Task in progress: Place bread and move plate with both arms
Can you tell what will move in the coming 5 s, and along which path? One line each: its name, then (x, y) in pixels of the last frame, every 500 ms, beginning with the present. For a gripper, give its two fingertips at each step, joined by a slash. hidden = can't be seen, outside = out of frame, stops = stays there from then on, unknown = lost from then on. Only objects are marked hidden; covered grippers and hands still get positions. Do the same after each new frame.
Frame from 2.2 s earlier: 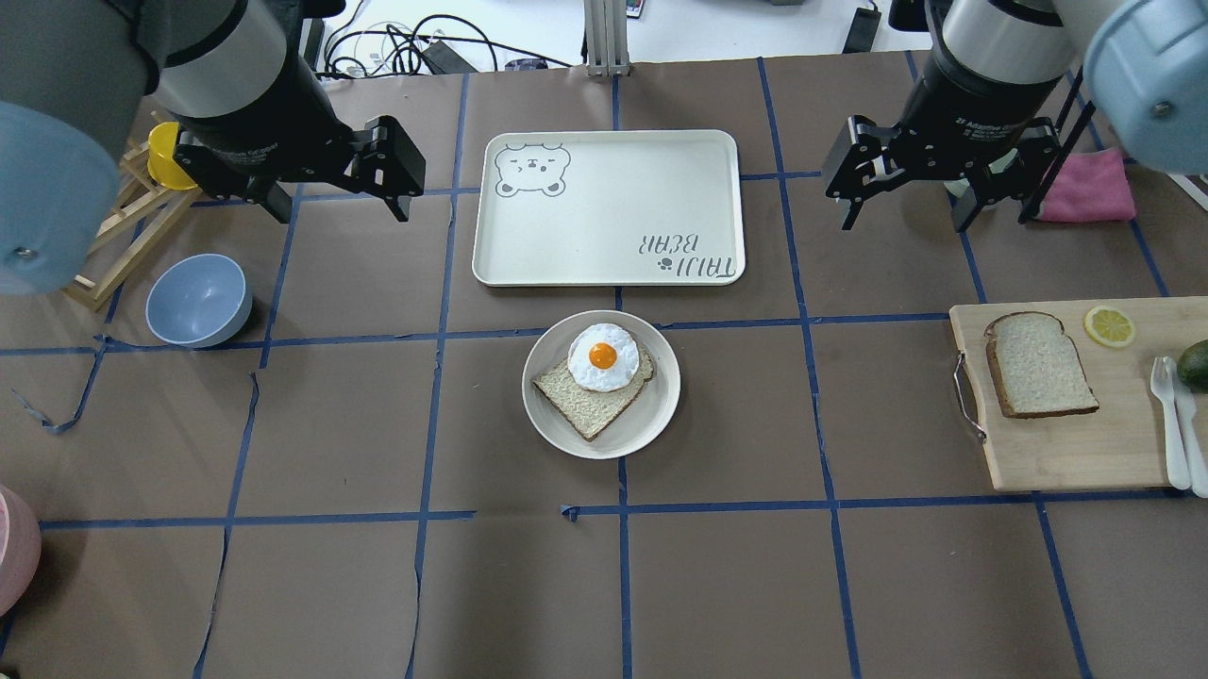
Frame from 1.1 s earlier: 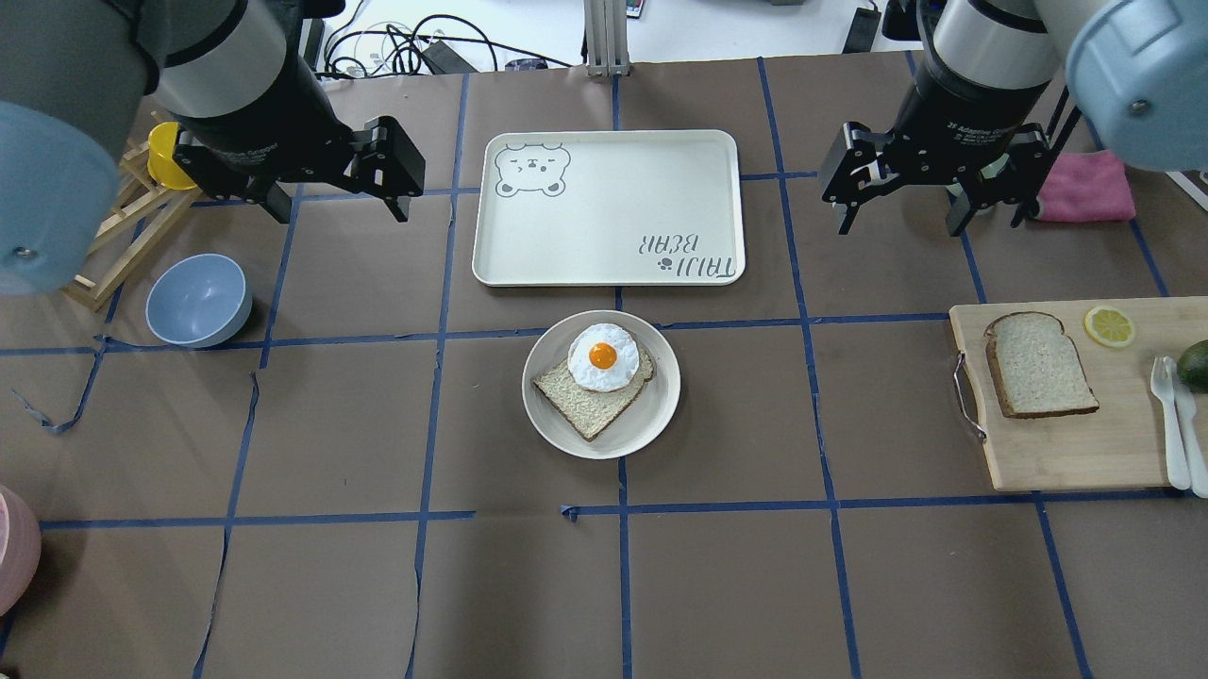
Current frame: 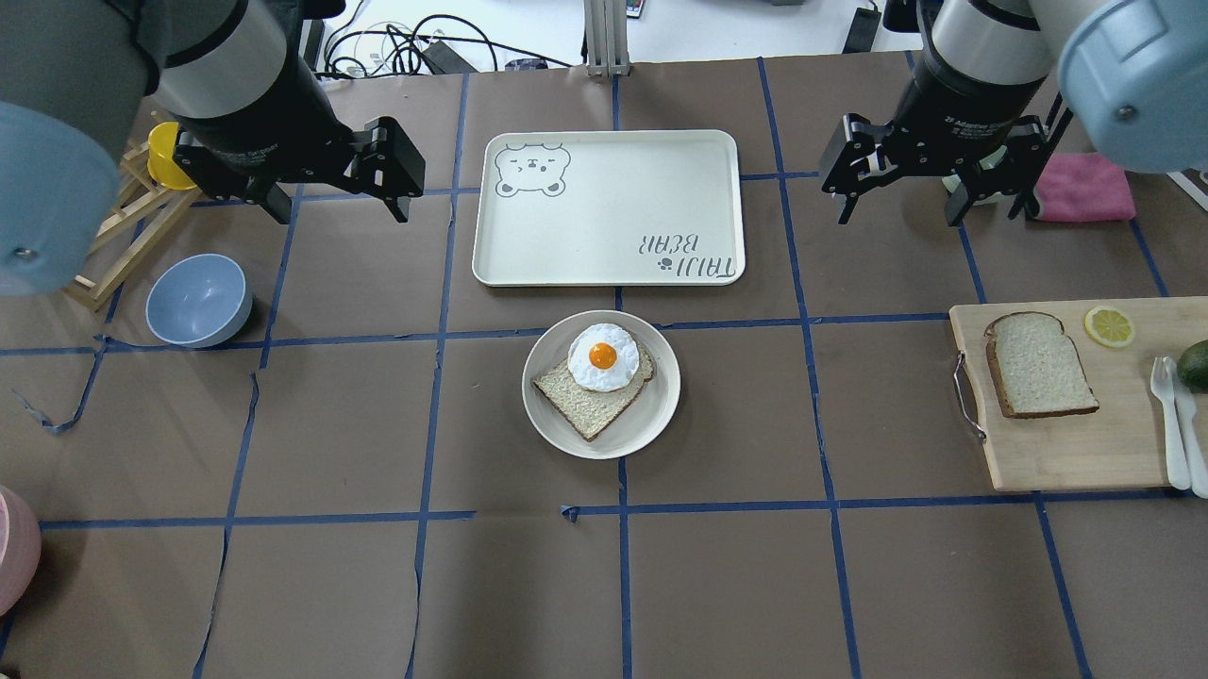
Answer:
robot's right gripper: (845, 216)/(945, 218) (845, 219)/(945, 222) (849, 220)/(950, 222) (850, 231)/(948, 232) (883, 245)/(975, 251) (943, 269)/(1024, 276) (962, 305)/(1026, 312) (972, 321)/(1017, 325) (976, 322)/(1021, 325) (979, 324)/(1017, 327) (997, 328)/(999, 328)

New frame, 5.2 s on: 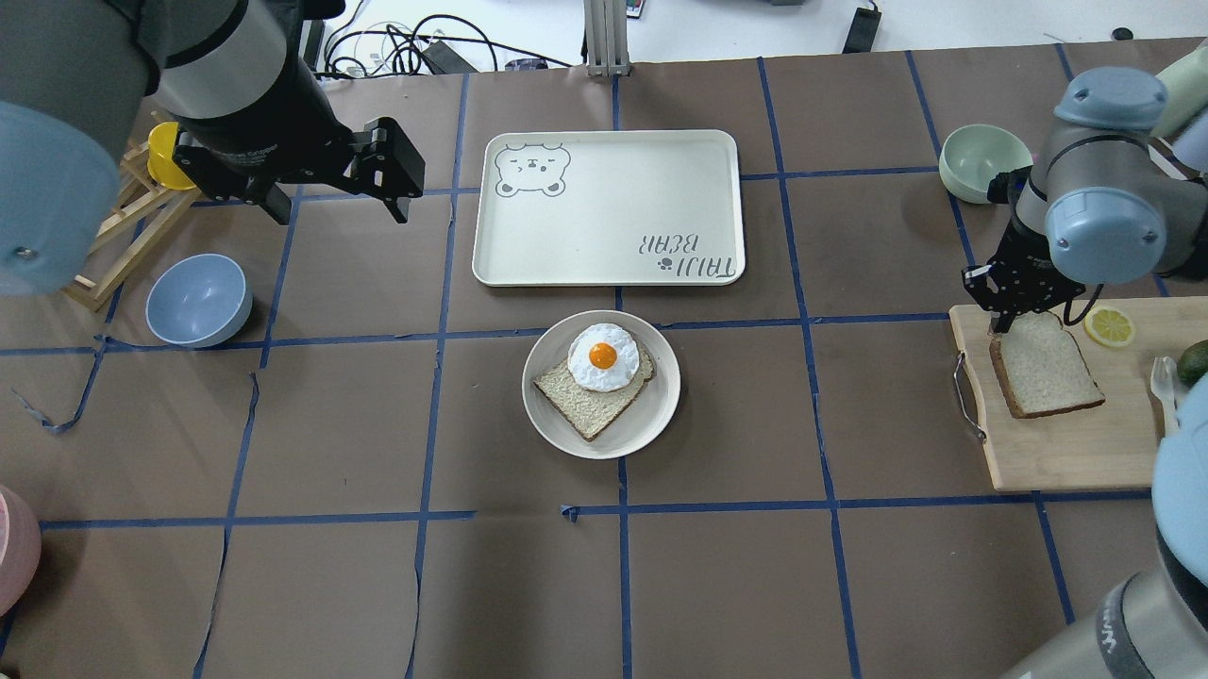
bread slice with brown crust: (1044, 366) (1046, 356) (1036, 323) (985, 310) (847, 317) (701, 332) (634, 361) (622, 370) (609, 373) (598, 370) (593, 369)
robot's right gripper: (1000, 326)/(1001, 326) (1015, 310)/(1017, 310) (1030, 273)/(1031, 273) (991, 255)/(992, 255) (836, 263)/(837, 263) (696, 277)/(697, 278) (626, 307)/(628, 308) (618, 319)/(619, 320) (608, 321)/(609, 322) (588, 316)/(589, 317) (585, 308)/(586, 309)

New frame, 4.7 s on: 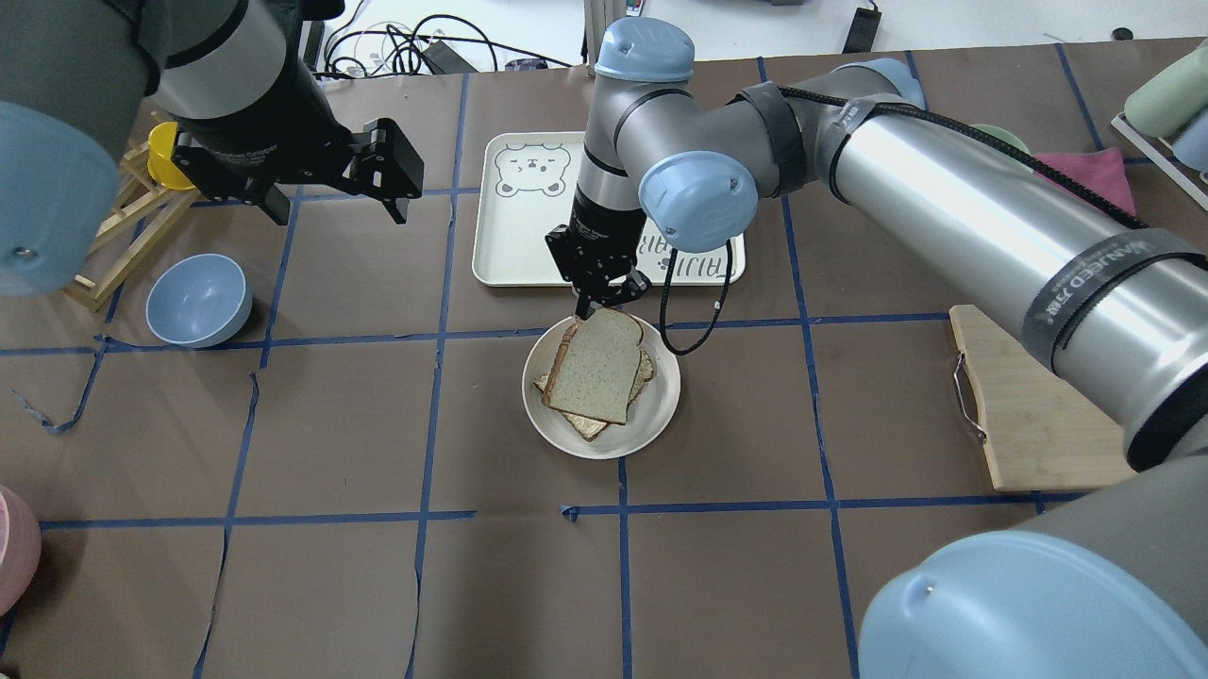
robot's left gripper: (287, 215)/(395, 213) (286, 215)/(395, 214) (286, 215)/(395, 214) (287, 216)/(395, 215) (314, 222)/(415, 222) (371, 270)/(456, 270) (414, 340)/(488, 341) (453, 363)/(520, 365) (475, 375)/(533, 376) (507, 381)/(517, 381) (511, 374)/(516, 374)
robot's right gripper: (586, 313)/(587, 314) (584, 306)/(587, 308) (570, 277)/(602, 299) (619, 240)/(668, 257) (679, 230)/(760, 222) (718, 255)/(809, 241) (736, 264)/(824, 257) (756, 231)/(841, 228) (784, 231)/(868, 230) (795, 231)/(881, 231) (808, 241)/(895, 239)

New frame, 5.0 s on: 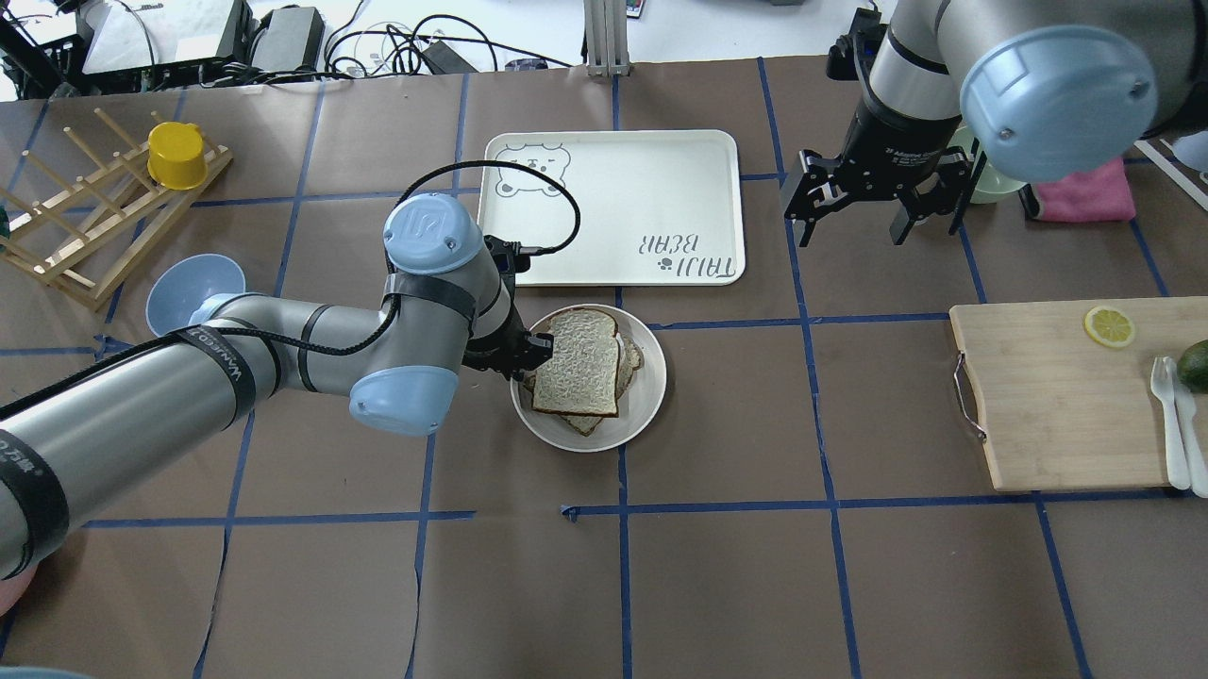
bread slice with brown crust: (578, 364) (592, 330) (596, 280) (595, 224) (598, 196) stops
round white plate: (589, 377) (601, 345) (603, 294) (601, 235) (603, 204) (607, 196) stops
pale bread slice: (583, 379) (593, 346) (596, 295) (595, 236) (598, 206) stops
robot's left gripper: (510, 375)/(515, 375) (526, 355)/(530, 355) (524, 297)/(527, 296) (524, 237)/(527, 236) (532, 215)/(535, 214) (533, 204)/(541, 201) (504, 211)/(549, 195) (448, 220)/(520, 197) (377, 238)/(468, 216) (337, 251)/(435, 243) (294, 245)/(396, 248)
robot's right gripper: (806, 240)/(892, 238) (833, 252)/(929, 248) (842, 252)/(941, 247) (855, 232)/(957, 227) (857, 224)/(960, 221) (861, 220)/(964, 217) (859, 216)/(963, 214) (855, 213)/(959, 210) (851, 209)/(954, 206) stops

